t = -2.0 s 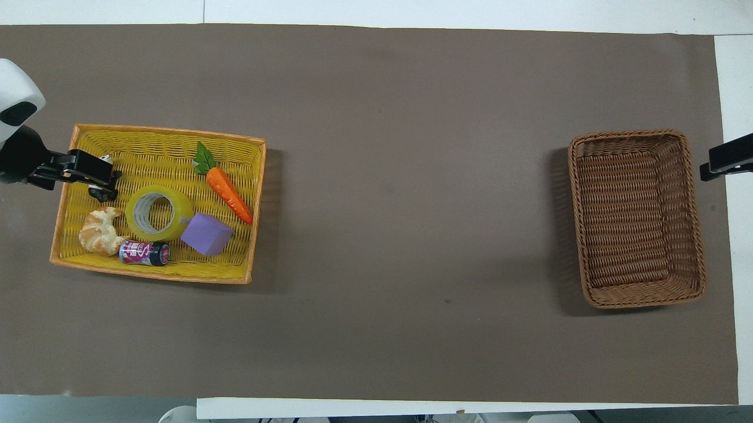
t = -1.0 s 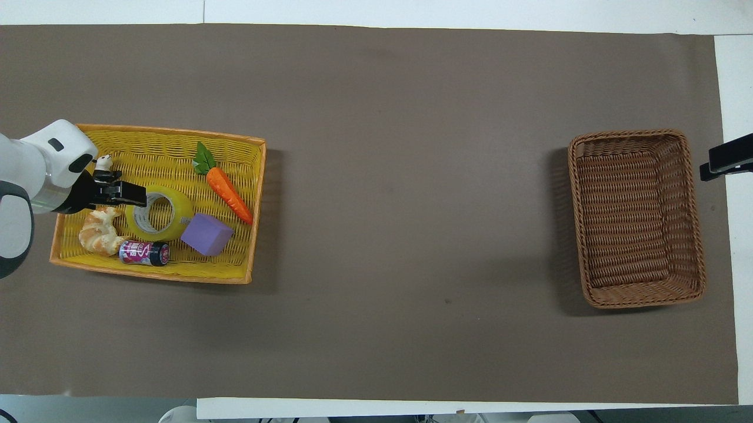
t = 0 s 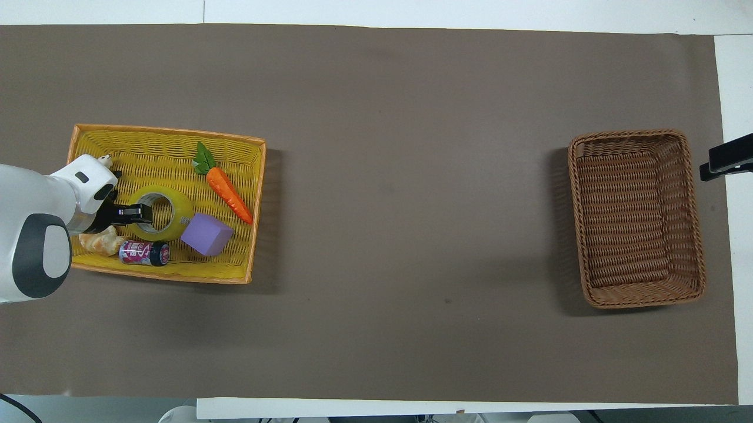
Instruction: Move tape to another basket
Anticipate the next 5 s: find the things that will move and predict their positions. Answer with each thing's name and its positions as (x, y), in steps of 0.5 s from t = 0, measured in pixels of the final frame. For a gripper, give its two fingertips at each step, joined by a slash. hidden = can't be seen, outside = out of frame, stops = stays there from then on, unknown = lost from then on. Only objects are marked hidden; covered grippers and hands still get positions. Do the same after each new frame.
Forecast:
yellow tape roll: (159, 213) (160, 214) (147, 194) (234, 175) (377, 215) (400, 228) (397, 224) stops
left gripper: (153, 214)/(133, 219) (153, 214)/(137, 219) (138, 191)/(129, 198) (226, 171)/(216, 181) (375, 210)/(364, 220) (400, 224)/(388, 232) (396, 220)/(385, 229) stops
right gripper: (700, 169)/(704, 179) (700, 169)/(704, 179) (699, 171)/(704, 181) (699, 175)/(704, 183) (649, 161)/(669, 168) (617, 167)/(656, 182) (566, 183)/(588, 201) (497, 186)/(518, 204) (432, 196)/(459, 212) (413, 207)/(440, 220) (412, 216)/(438, 224)

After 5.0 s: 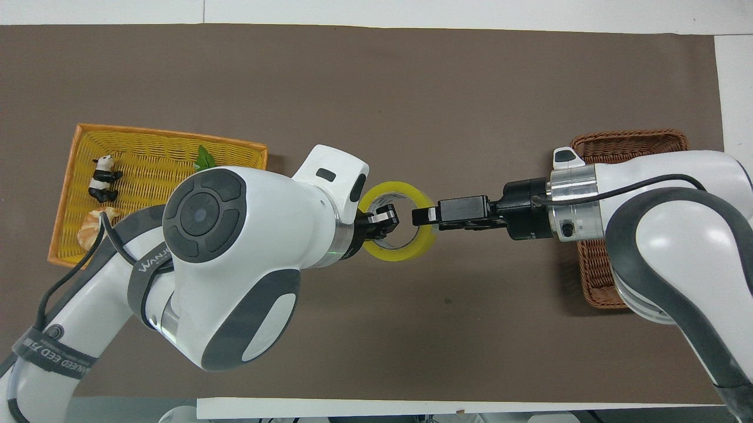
yellow tape roll: (397, 221) (397, 221) (397, 221) (397, 221) (397, 221) (397, 224) (440, 219) (554, 232) (625, 234) stops
left gripper: (397, 216)/(386, 226) (397, 216)/(386, 226) (397, 216)/(386, 226) (397, 216)/(386, 226) (397, 216)/(386, 227) (396, 216)/(388, 232) (322, 177)/(317, 194) (170, 153)/(168, 165) (89, 150)/(88, 159) (76, 150)/(76, 160) (82, 152)/(82, 161)
right gripper: (412, 216)/(438, 224) (410, 216)/(437, 224) (409, 219)/(436, 227) (407, 221)/(429, 228) (407, 223)/(422, 227) (407, 226)/(420, 229) (455, 220)/(465, 223) (571, 234)/(580, 237) (641, 236)/(650, 238) (647, 229)/(656, 231) (647, 233)/(657, 235)

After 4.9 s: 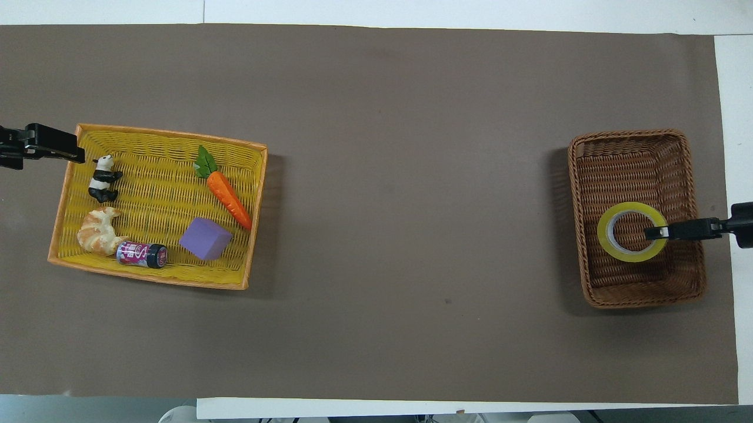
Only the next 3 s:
yellow tape roll: (632, 231) (627, 235) (613, 237) stops
left gripper: (84, 150)/(84, 160) (79, 155)/(79, 165) (82, 155)/(81, 165) (98, 155)/(96, 165) (100, 151)/(99, 162) (97, 150)/(96, 160) (84, 149)/(83, 159)
right gripper: (645, 233)/(654, 235) (652, 233)/(663, 235) (666, 230)/(675, 232) (691, 220)/(698, 223) (695, 213)/(700, 217) (723, 208)/(727, 214) (726, 200)/(731, 206)

